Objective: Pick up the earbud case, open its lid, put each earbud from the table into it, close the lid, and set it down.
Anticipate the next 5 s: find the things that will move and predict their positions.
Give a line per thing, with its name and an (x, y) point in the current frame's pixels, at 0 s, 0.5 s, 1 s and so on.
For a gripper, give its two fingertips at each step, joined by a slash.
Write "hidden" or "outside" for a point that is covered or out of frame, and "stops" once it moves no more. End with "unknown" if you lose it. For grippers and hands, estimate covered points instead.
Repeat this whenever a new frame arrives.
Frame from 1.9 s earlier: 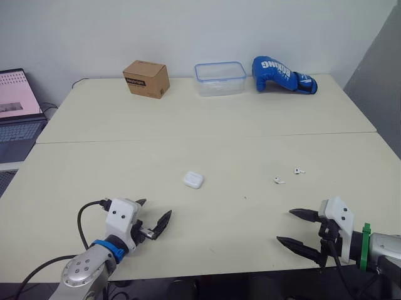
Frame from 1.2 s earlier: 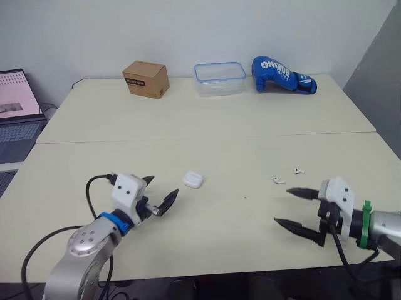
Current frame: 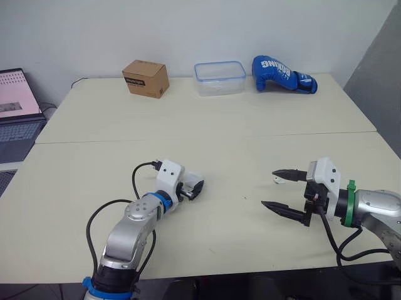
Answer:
white earbud case: (194, 180) (194, 180) (194, 180) (191, 181) (191, 174) (201, 164) (210, 165) (219, 166) (224, 167) (224, 168) (223, 171)
left gripper: (183, 172)/(204, 181) (184, 176)/(204, 185) (185, 175)/(204, 184) (182, 175)/(200, 185) (186, 165)/(200, 182) (200, 153)/(208, 176) (212, 153)/(216, 179) (222, 154)/(224, 180) (227, 154)/(227, 182) (227, 154)/(227, 184) (223, 157)/(224, 186)
right gripper: (272, 173)/(261, 201) (272, 174)/(260, 202) (272, 174)/(260, 202) (272, 172)/(260, 200) (260, 167)/(251, 192) (242, 171)/(234, 185) (227, 172)/(221, 179) (221, 170)/(216, 175) (219, 170)/(214, 175) (219, 171)/(214, 177) (219, 173)/(214, 181)

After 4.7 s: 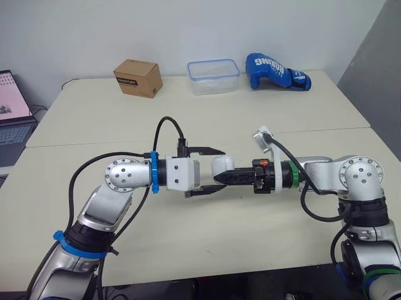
white earbud case: (223, 168) (222, 174) (221, 179) (221, 185) (218, 182) (217, 181) (215, 182) (211, 184) (210, 174) (211, 166) (214, 163)
left gripper: (226, 153)/(227, 185) (221, 159)/(222, 187) (215, 165)/(217, 190) (210, 171)/(212, 192) (212, 174)/(214, 191) (212, 175)/(215, 192) (211, 177)/(215, 188) (206, 179)/(210, 190) (206, 171)/(210, 181) (207, 163)/(212, 173) (210, 161)/(216, 171)
right gripper: (219, 172)/(213, 178) (220, 175)/(215, 184) (221, 177)/(217, 189) (222, 180)/(219, 194) (220, 177)/(217, 191) (219, 176)/(215, 190) (219, 176)/(216, 192) (224, 172)/(223, 190) (230, 162)/(227, 180) (231, 154)/(226, 172) (225, 152)/(220, 170)

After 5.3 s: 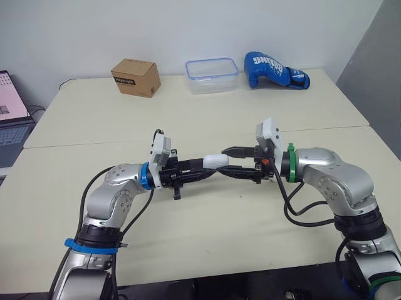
white earbud: (273, 178) (273, 178) (273, 178) (273, 178) (273, 178) (273, 178) (273, 178) (289, 192) (298, 202) (298, 204) hidden
left gripper: (211, 161)/(217, 171) (214, 169)/(219, 180) (212, 163)/(217, 173) (210, 156)/(216, 166) (209, 161)/(214, 171) (209, 161)/(214, 172) (210, 162)/(215, 173) (211, 163)/(216, 174) (212, 163)/(218, 174) stops
right gripper: (221, 152)/(216, 169) (222, 144)/(216, 161) (246, 148)/(242, 164) (270, 152)/(268, 168) (269, 166)/(271, 181) (269, 173)/(269, 189) (267, 176)/(267, 184) (284, 190)/(286, 197) (292, 196)/(295, 209) (293, 196)/(296, 213) (294, 197)/(299, 215)

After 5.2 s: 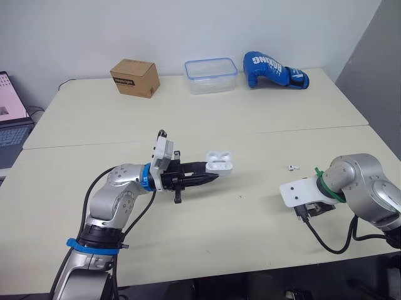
white earbud case: (219, 164) (219, 165) (219, 165) (218, 166) (217, 166) (217, 158) (219, 157) (219, 155) (221, 150) (223, 147) (224, 144)
white earbud: hidden hidden hidden hidden hidden (260, 166) (239, 129) (225, 139) (223, 142) (217, 139) (218, 138)
left gripper: (214, 164)/(219, 175) (214, 165)/(219, 176) (214, 165)/(219, 176) (213, 166)/(219, 176) (212, 166)/(218, 177) (213, 158)/(219, 168) (214, 157)/(220, 167) (215, 155)/(220, 165) (217, 150)/(222, 160) (219, 147)/(225, 157) (220, 144)/(226, 154)
right gripper: (294, 198)/(300, 216) (293, 199)/(298, 216) (293, 203)/(296, 211) (292, 204)/(294, 211) (291, 201)/(293, 208) (258, 163)/(256, 171) (239, 125)/(233, 132) (225, 135)/(219, 141) (223, 139)/(218, 144) (217, 136)/(212, 141) (219, 135)/(212, 140)

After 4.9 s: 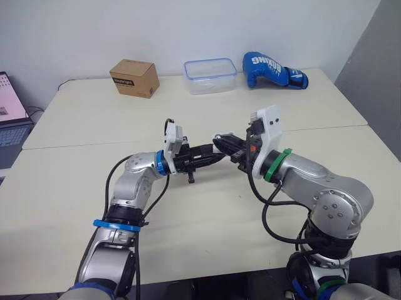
white earbud: (218, 138) (216, 139) (216, 142) (216, 146) (216, 151) stops
white earbud: hidden hidden hidden hidden hidden (293, 167) (292, 169) (287, 178) (281, 187) (279, 192) (279, 193)
left gripper: (221, 145)/(226, 154) (218, 142)/(224, 151) (217, 143)/(222, 152) (217, 146)/(222, 156) (217, 150)/(222, 161) stops
right gripper: (217, 135)/(212, 140) (224, 133)/(212, 140) (242, 137)/(229, 147) (268, 146)/(259, 158) (289, 156)/(283, 169) (291, 163)/(285, 174) (289, 167)/(285, 174) (283, 176)/(281, 183) (277, 184)/(276, 192) (274, 187)/(275, 200) (276, 186)/(279, 202)

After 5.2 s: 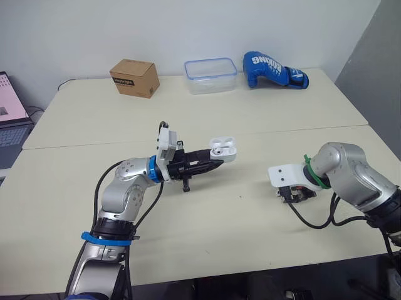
white earbud: (279, 193) (279, 193) hidden hidden hidden (269, 174) (255, 138) (246, 124) (235, 138) (231, 132) (231, 137)
right gripper: (277, 186)/(282, 202) (273, 185)/(278, 199) (272, 188)/(276, 198) (271, 189)/(273, 196) (270, 180)/(269, 187) (268, 172)/(266, 178) (255, 135)/(250, 140) (244, 120)/(239, 126) (234, 134)/(229, 140) (230, 128)/(224, 134) (230, 133)/(225, 139)

